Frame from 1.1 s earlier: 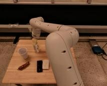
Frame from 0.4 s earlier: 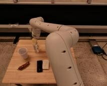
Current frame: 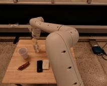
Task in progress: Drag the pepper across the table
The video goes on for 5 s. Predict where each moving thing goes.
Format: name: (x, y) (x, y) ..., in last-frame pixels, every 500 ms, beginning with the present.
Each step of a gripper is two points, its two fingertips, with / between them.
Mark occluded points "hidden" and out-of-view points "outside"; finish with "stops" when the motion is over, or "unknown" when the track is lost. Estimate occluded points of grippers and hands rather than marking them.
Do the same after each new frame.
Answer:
robot's right gripper: (37, 39)/(34, 47) (37, 39)/(34, 47) (37, 39)/(34, 47) (37, 39)/(34, 47) (40, 38)/(37, 47) (38, 42)/(34, 51) (30, 49)/(29, 59) (28, 51)/(28, 60) (29, 52)/(28, 61) (28, 55)/(28, 65) (28, 58)/(27, 67)

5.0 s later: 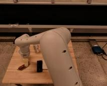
dark red pepper: (24, 66) (24, 66) (24, 66) (24, 66) (24, 66) (26, 65) (27, 65) (29, 65) (32, 64) (35, 64) (38, 64)
robot's right gripper: (28, 58)/(27, 67) (27, 60)/(26, 68) (26, 61)/(26, 70) (27, 62)/(26, 69) (27, 66)/(27, 67) (29, 66)/(29, 66) (31, 66)/(31, 66) (33, 65)/(33, 66) (36, 65)/(36, 65) (39, 65)/(39, 65) (42, 65)/(41, 66)

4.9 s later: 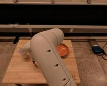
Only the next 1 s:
dark red pepper: (37, 64) (41, 64) (43, 63)
robot's right gripper: (41, 65)/(41, 66) (45, 63)/(43, 69) (48, 61)/(42, 70)

